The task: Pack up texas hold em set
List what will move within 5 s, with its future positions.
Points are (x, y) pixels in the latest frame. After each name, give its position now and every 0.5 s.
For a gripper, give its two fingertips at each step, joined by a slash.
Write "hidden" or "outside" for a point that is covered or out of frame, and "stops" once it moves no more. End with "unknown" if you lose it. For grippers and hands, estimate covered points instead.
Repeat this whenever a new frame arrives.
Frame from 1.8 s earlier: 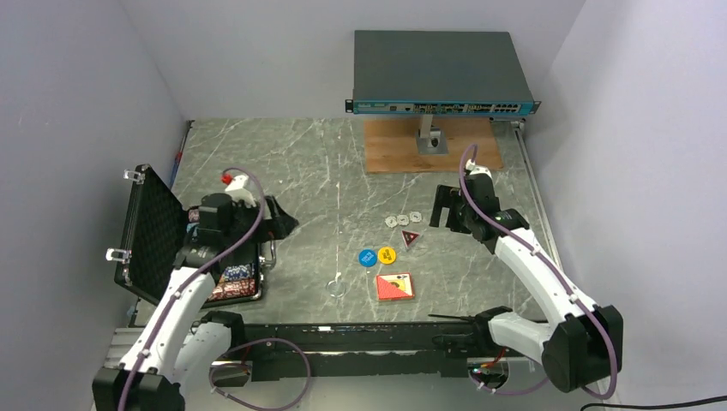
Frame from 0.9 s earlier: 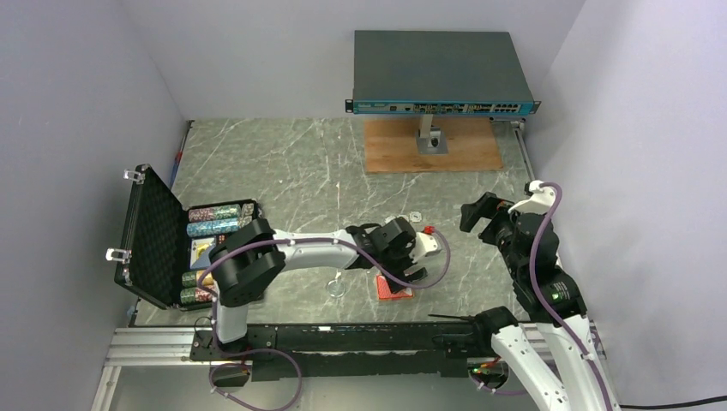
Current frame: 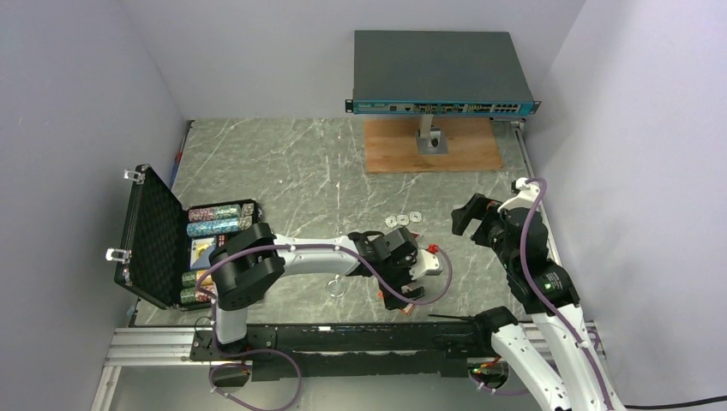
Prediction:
red card deck box: (396, 296) (396, 299) (395, 300) (395, 300) (384, 292) (383, 291) (382, 292) (382, 293) (333, 266) (271, 250) (233, 249)
robot's left gripper: (397, 278)/(403, 308) (391, 277)/(400, 307) (357, 265)/(383, 286) (333, 258)/(362, 275) (326, 266)/(354, 282) (359, 280)/(382, 304) (371, 282)/(389, 309) (379, 282)/(392, 303) (358, 275)/(373, 293) (246, 228)/(270, 228) (220, 248)/(243, 244)
robot's right gripper: (454, 212)/(487, 220) (450, 213)/(483, 221) (427, 253)/(455, 265) (404, 301)/(423, 311) (369, 245)/(387, 255) (431, 213)/(461, 224) (440, 221)/(471, 231) (437, 224)/(467, 234) (435, 225)/(465, 234) (429, 227)/(457, 236) (425, 227)/(452, 236)

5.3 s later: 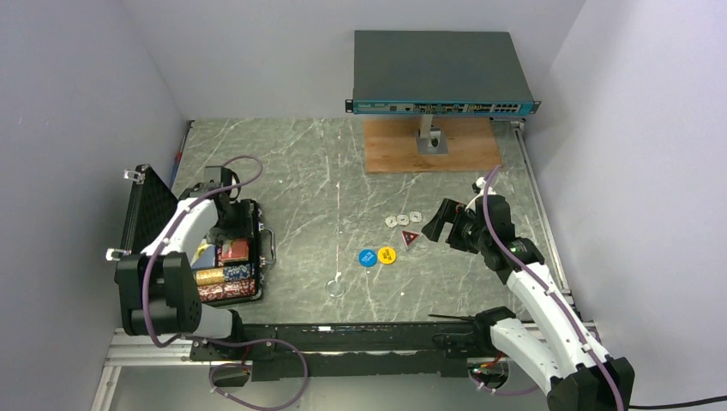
robot's left gripper: (225, 243)/(248, 240) (229, 242)/(252, 239) (230, 244)/(252, 241) (230, 246)/(252, 242) (224, 244)/(253, 239) (234, 216)/(260, 210) (270, 211)/(295, 210) (292, 211)/(318, 222) (286, 208)/(313, 220) (287, 182)/(316, 195) (280, 194)/(310, 208)
robot's right gripper: (424, 229)/(451, 237) (423, 229)/(450, 237) (423, 229)/(449, 237) (420, 229)/(446, 238) (419, 229)/(445, 239) (407, 237)/(434, 244) (391, 232)/(415, 233) (401, 225)/(419, 224) (398, 239)/(414, 237) (402, 216)/(420, 216) (398, 216)/(414, 214)

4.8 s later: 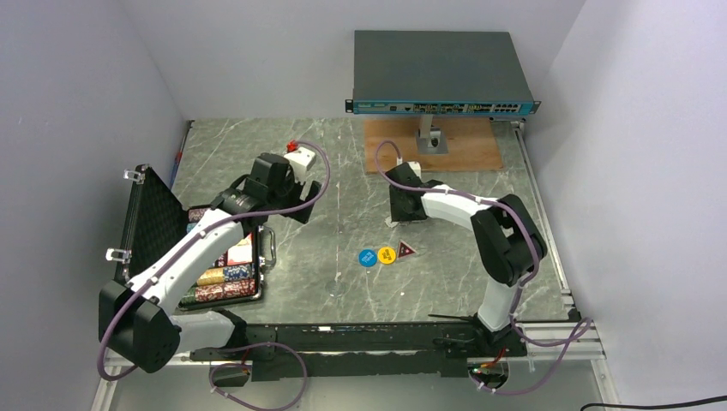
robot's right gripper: (398, 217)/(413, 216) (402, 215)/(419, 213) (421, 207)/(441, 210) (408, 208)/(428, 213) (413, 213)/(429, 218) (414, 213)/(428, 218) (416, 214)/(427, 217) (413, 212)/(424, 214) (402, 220)/(413, 221) (397, 216)/(416, 216) (379, 216)/(393, 212)

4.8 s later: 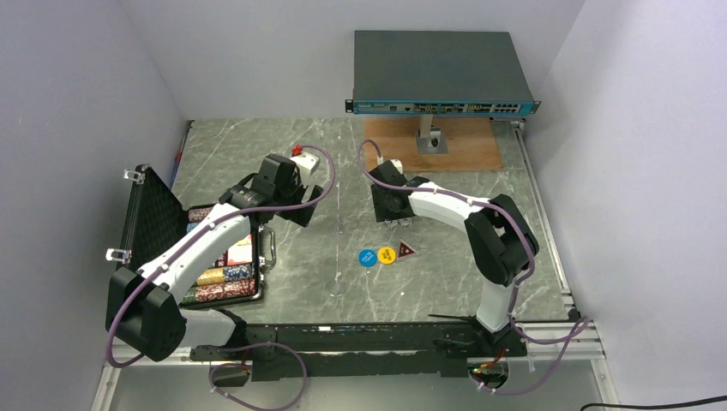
white poker chip: (391, 221) (391, 221) (391, 221) hidden hidden hidden hidden hidden hidden (406, 218) (405, 218)
white poker chip: hidden (391, 219) hidden hidden hidden hidden hidden hidden hidden (406, 217) (405, 217)
robot's right gripper: (383, 217)/(398, 215) (381, 218)/(396, 213) (381, 221)/(396, 217) (379, 225)/(393, 220) (381, 225)/(391, 221) (400, 209)/(411, 207) (403, 214)/(414, 212) (401, 217)/(414, 215) (398, 220)/(419, 216) (398, 219)/(416, 217) (396, 222)/(413, 219)

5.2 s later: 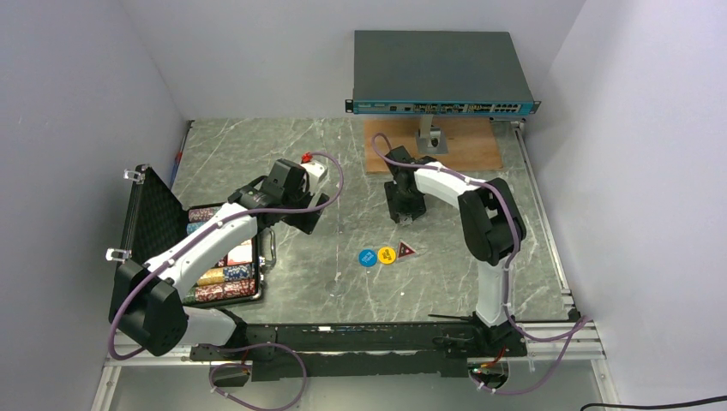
white poker chip: (404, 218) (404, 218) (405, 218) (406, 218) hidden hidden hidden hidden hidden (325, 223) hidden
white poker chip: (404, 217) (404, 217) (405, 217) (406, 217) hidden hidden hidden hidden hidden (325, 223) hidden
robot's left gripper: (285, 206)/(313, 222) (286, 206)/(313, 223) (286, 206)/(314, 223) (286, 206)/(314, 223) (289, 207)/(317, 224) (315, 226)/(331, 220) (338, 230)/(345, 225) (348, 233)/(351, 231) (348, 235)/(350, 235) (330, 216)/(330, 216) (255, 197)/(255, 197)
robot's right gripper: (397, 222)/(413, 219) (397, 222)/(413, 219) (401, 222)/(413, 220) (401, 220)/(413, 218) (401, 213)/(414, 211) (360, 227)/(370, 220) (345, 238)/(354, 230) (344, 242)/(353, 234) (343, 242)/(352, 233) (346, 243)/(370, 224) (365, 242)/(393, 229)

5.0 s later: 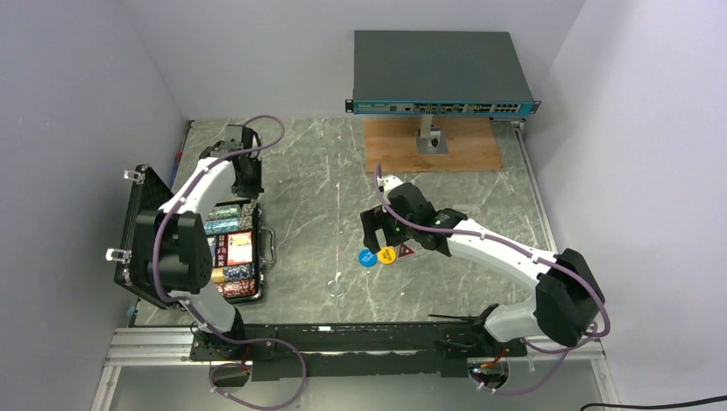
robot's left gripper: (255, 197)/(255, 197) (250, 199)/(250, 199) (243, 202)/(243, 202) (242, 205)/(243, 205) (237, 204)/(254, 203) (239, 204)/(255, 204) (233, 201)/(248, 201) (232, 201)/(256, 202) (233, 202)/(255, 202) (234, 205)/(255, 206) (235, 205)/(251, 206)

